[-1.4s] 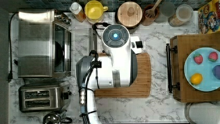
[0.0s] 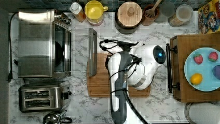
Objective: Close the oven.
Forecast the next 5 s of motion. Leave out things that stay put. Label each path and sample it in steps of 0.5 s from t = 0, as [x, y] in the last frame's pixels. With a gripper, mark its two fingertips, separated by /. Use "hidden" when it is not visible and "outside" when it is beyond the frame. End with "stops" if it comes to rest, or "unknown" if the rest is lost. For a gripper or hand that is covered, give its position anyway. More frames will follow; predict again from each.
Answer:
glass toaster oven door: [83, 52] [83, 52] [83, 52] [83, 52] [83, 52] [83, 52] [83, 52] [80, 51] [73, 50] [62, 50] [60, 50]
gripper: [112, 60]/[110, 59] [113, 58]/[111, 57] [104, 57]/[102, 56] [99, 51]/[97, 51] [98, 52]/[96, 52] [98, 54]/[96, 53] [98, 54]/[96, 53] [91, 52]/[88, 52] [79, 50]/[76, 51] [63, 49]/[60, 50] [54, 56]/[51, 57]

